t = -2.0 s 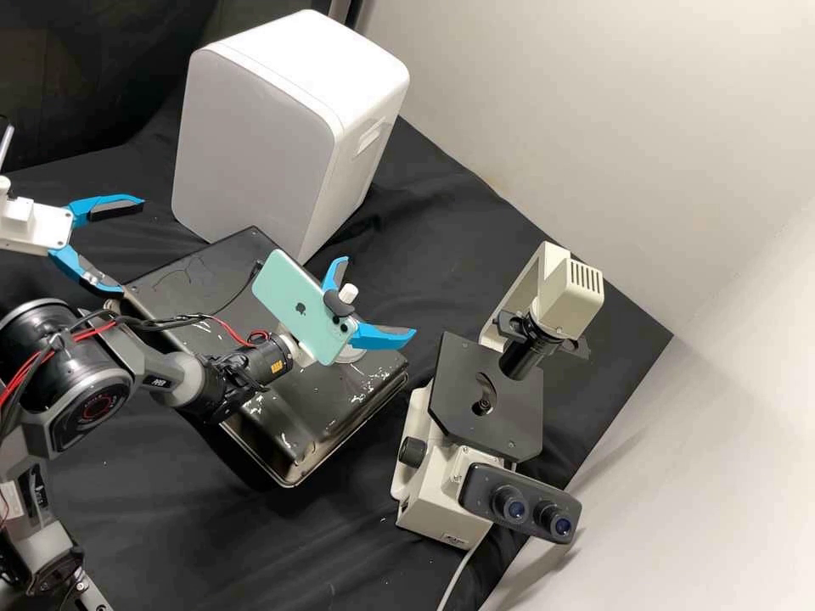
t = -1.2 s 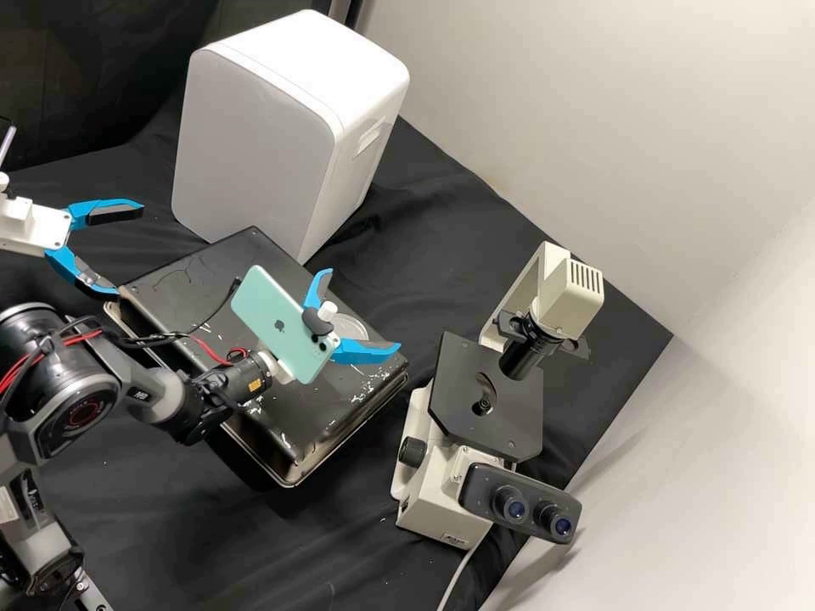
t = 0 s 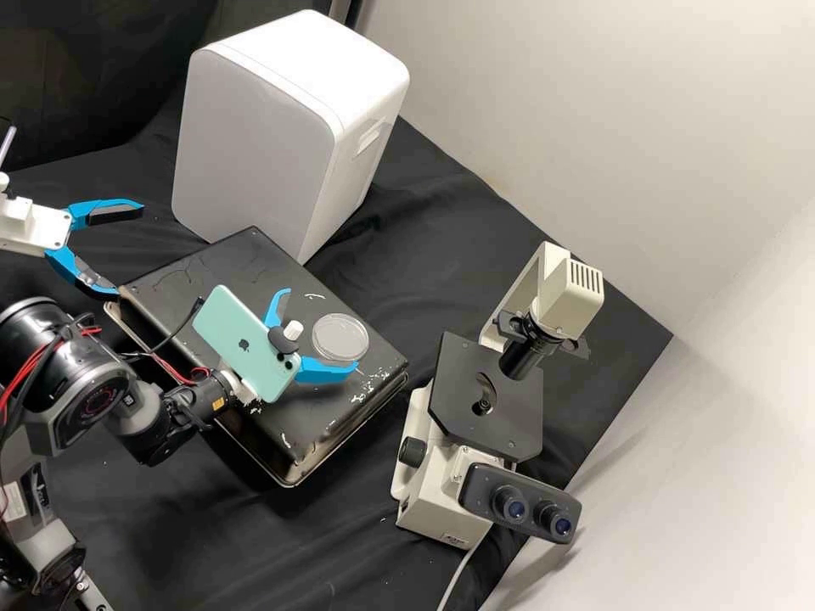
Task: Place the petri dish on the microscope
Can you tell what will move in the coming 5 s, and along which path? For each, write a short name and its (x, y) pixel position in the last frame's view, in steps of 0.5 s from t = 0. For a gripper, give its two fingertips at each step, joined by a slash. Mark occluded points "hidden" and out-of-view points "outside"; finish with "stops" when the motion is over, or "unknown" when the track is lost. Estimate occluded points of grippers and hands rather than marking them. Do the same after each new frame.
right gripper: (290, 289)/(359, 364) (296, 284)/(363, 357) (289, 290)/(355, 363) (310, 301)/(374, 375) (321, 301)/(385, 376) (323, 297)/(386, 372) (322, 294)/(385, 369) (324, 292)/(384, 364) (329, 294)/(381, 356) (335, 297)/(378, 349) (336, 297)/(378, 349)

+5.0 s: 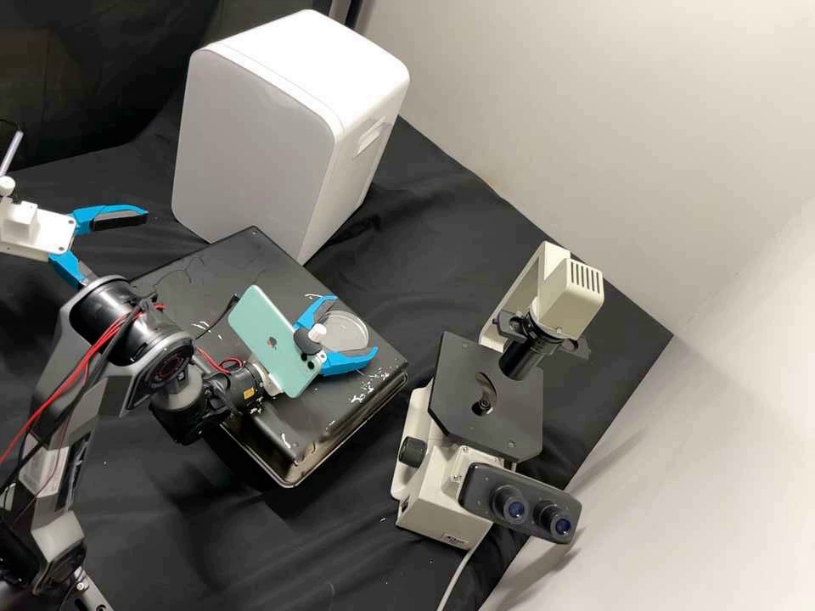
right gripper: (336, 297)/(378, 349) (335, 298)/(377, 349) (333, 299)/(373, 351) (330, 300)/(371, 353) (322, 297)/(371, 357) (306, 297)/(366, 366) (303, 301)/(368, 371) (308, 303)/(373, 373) (310, 302)/(374, 372) (316, 305)/(374, 367) (324, 309)/(372, 360)

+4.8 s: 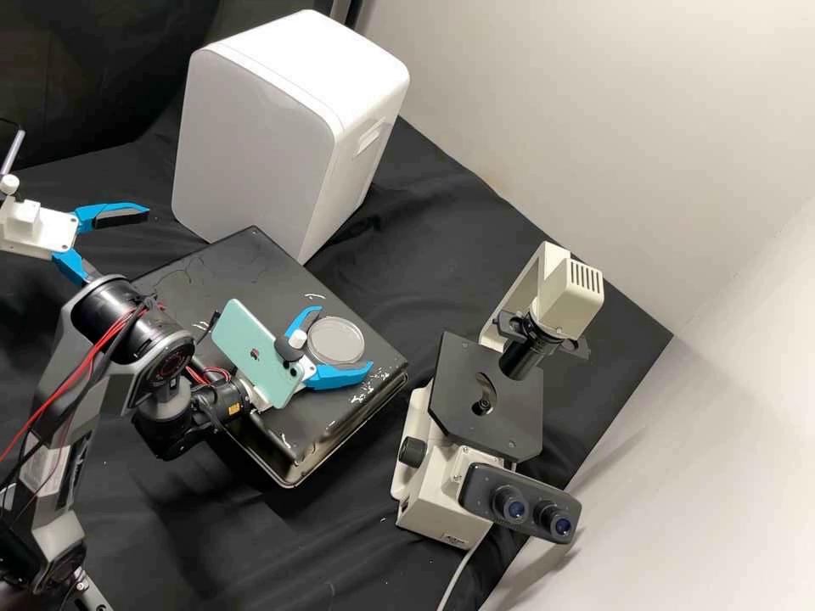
clear petri dish: (336, 341) (340, 344) (340, 344) (347, 356) (357, 366) (376, 365) (392, 360) (419, 369) (440, 379) (444, 378) (451, 382)
right gripper: (321, 307)/(373, 363) (327, 311)/(371, 358) (329, 311)/(372, 358) (338, 320)/(378, 374) (351, 327)/(389, 387) (370, 326)/(407, 387) (387, 322)/(423, 381) (417, 331)/(450, 392) (437, 340)/(469, 402) (441, 340)/(474, 400) (447, 344)/(479, 405)

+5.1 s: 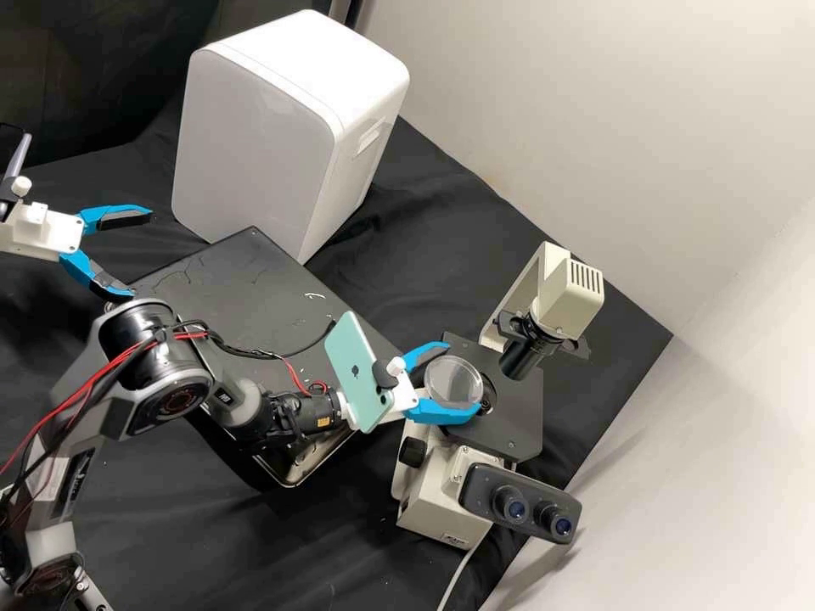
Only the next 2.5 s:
clear petri dish: (453, 383) (479, 404) (483, 407) (484, 410) stops
right gripper: (450, 345)/(481, 406) (478, 367)/(503, 429) (483, 369)/(507, 433) (485, 369)/(509, 436) stops

